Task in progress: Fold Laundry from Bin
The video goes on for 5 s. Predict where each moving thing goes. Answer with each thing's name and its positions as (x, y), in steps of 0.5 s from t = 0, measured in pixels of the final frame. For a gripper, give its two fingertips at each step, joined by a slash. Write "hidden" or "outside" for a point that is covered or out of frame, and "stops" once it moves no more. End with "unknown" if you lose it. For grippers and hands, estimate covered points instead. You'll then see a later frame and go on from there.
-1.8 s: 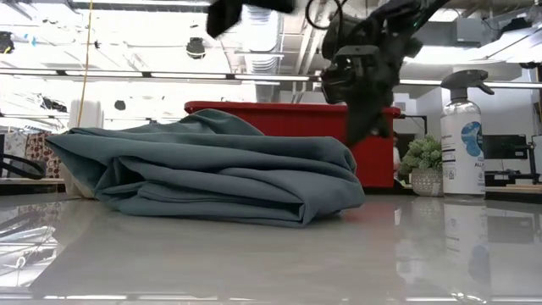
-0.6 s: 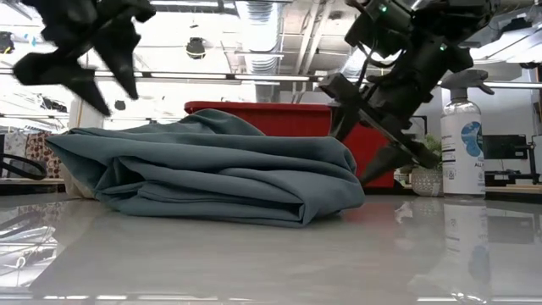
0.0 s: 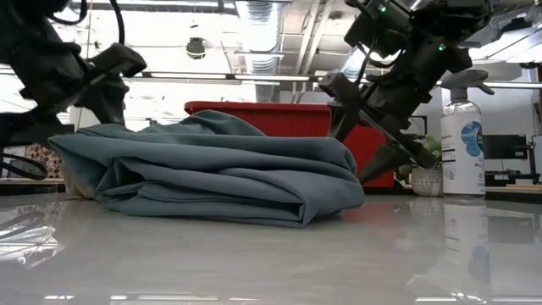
folded blue garment: (215, 169) (216, 169) (219, 169) (223, 169) (226, 169) (229, 169) (230, 169) (224, 170) (226, 168) (230, 152) (234, 135)
robot's left gripper: (99, 170)/(129, 150) (113, 146)/(134, 123) (130, 145)/(148, 114) (130, 147)/(147, 117) (116, 167)/(135, 140) (119, 163)/(138, 135) (124, 162)/(143, 134) (117, 170)/(134, 148) (135, 159)/(136, 158) (163, 96)/(163, 95) (154, 102)/(154, 101)
robot's right gripper: (321, 160)/(353, 186) (322, 161)/(353, 186) (326, 164)/(356, 187) (326, 164)/(357, 188) (333, 169)/(365, 192) (335, 171)/(367, 193) (321, 183)/(357, 209) (295, 191)/(317, 212) (305, 196)/(310, 200) (283, 122)/(287, 128) (273, 105)/(277, 110)

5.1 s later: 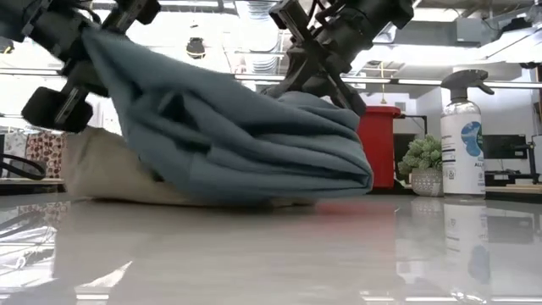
folded blue garment: (235, 132) (219, 121) (204, 109) (182, 135) (178, 146) stops
folded beige garment: (180, 173) (172, 177) (163, 182) (164, 183) (166, 182) stops
robot's left gripper: (156, 93)/(156, 92) (173, 49)/(174, 49) (138, 84)/(138, 84) (113, 113)/(113, 113) (109, 126)/(111, 124) (113, 127)/(121, 121) (99, 135)/(108, 130) (103, 117)/(112, 112) (168, 68)/(169, 68) (184, 125)/(184, 125) (163, 180)/(163, 180)
robot's right gripper: (274, 105)/(278, 110) (266, 91)/(270, 96) (250, 75)/(253, 80) (235, 117)/(238, 121) (240, 125)/(245, 130) (242, 126)/(258, 142) (262, 142)/(278, 155) (263, 117)/(277, 131) (233, 91)/(234, 92) (221, 148)/(221, 149) (228, 169)/(229, 169)

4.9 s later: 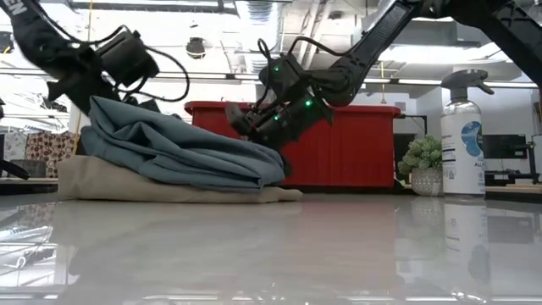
folded blue garment: (179, 149) (181, 152) (181, 152) (190, 153) (196, 154) (196, 154) (196, 154) (193, 154) (189, 154) stops
folded beige garment: (169, 182) (172, 182) (172, 182) (180, 183) (185, 183) (185, 183) (185, 183) (182, 183) stops
robot's left gripper: (167, 173)/(167, 173) (192, 137)/(192, 137) (189, 136)/(189, 136) (193, 169)/(193, 169) (223, 95)/(223, 95) (251, 88)/(251, 88) (270, 129)/(270, 129) (276, 164)/(276, 164) (264, 178)/(264, 178) stops
robot's right gripper: (227, 168)/(227, 168) (228, 146)/(229, 146) (237, 145)/(237, 145) (240, 163)/(241, 164) (259, 108)/(259, 108) (298, 58)/(298, 58) (281, 117)/(281, 117) (278, 167)/(278, 167) (288, 183)/(288, 183) (308, 163)/(310, 167) (281, 162)/(284, 164)

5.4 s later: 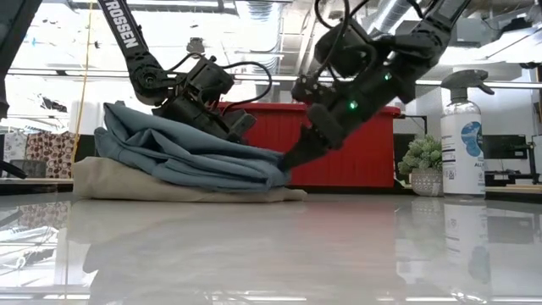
robot's left gripper: (260, 181)/(260, 181) (254, 185)/(254, 185) (251, 187)/(251, 187) (250, 185)/(250, 185) (252, 184)/(252, 184) (252, 183)/(252, 183) (252, 183)/(252, 183) (252, 183)/(252, 183) (252, 183)/(252, 183) (249, 184)/(249, 184) (248, 194)/(248, 194)
robot's right gripper: (280, 166)/(280, 166) (287, 161)/(287, 161) (293, 160)/(291, 160) (269, 131)/(267, 130) (253, 150)/(254, 148) (241, 148)/(241, 148) (247, 158)/(247, 158) (214, 105)/(215, 105) (152, 82)/(158, 84) (153, 95)/(160, 98) (155, 118)/(163, 121)

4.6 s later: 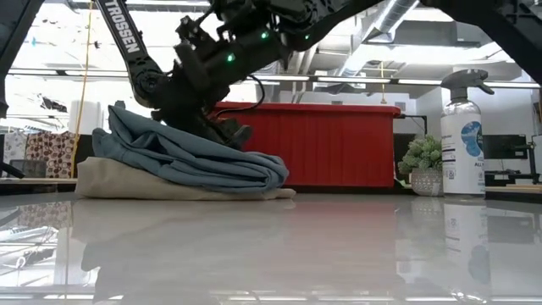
folded blue garment: (186, 156) (189, 156) (187, 158) (187, 158) (182, 162) (160, 168) (125, 168) (113, 167) stops
folded beige garment: (176, 182) (179, 182) (178, 182) (178, 182) (176, 184) (155, 187) (110, 186) (99, 185) stops
robot's left gripper: (249, 184)/(249, 184) (251, 188)/(251, 188) (257, 94)/(257, 94) (199, 69)/(199, 69) (167, 154)/(167, 154) (116, 192)/(116, 192) (83, 180)/(83, 180) (150, 99)/(150, 99) (187, 19)/(193, 15) (186, 34)/(196, 27) (220, 55)/(229, 48)
robot's right gripper: (151, 99)/(159, 102) (155, 110)/(162, 115) outside outside outside outside outside outside/(310, 2) (275, 60)/(284, 65) (261, 112)/(270, 117) (275, 81)/(283, 87)

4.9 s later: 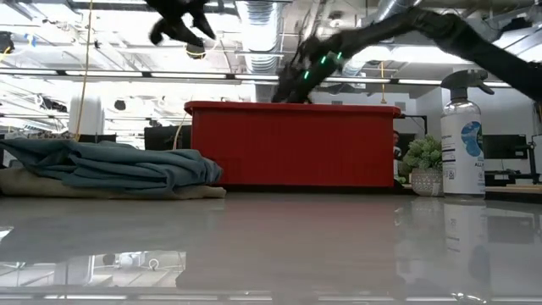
white garment: hidden hidden hidden hidden hidden hidden (250, 104) (235, 100) (220, 95) (215, 92) (216, 90)
robot's left gripper: (206, 46)/(216, 40) (255, 94)/(262, 90) (270, 129)/(277, 124) (262, 136)/(269, 134) (261, 140)/(263, 140) (263, 97)/(263, 97) outside outside outside outside outside
robot's right gripper: (269, 101)/(277, 107) (299, 48)/(307, 54) (310, 58)/(317, 63) (320, 63)/(327, 67) (321, 64)/(328, 68) (321, 55)/(328, 59) (321, 54)/(328, 58) (311, 12)/(314, 23) outside outside (232, 14)/(255, 12)

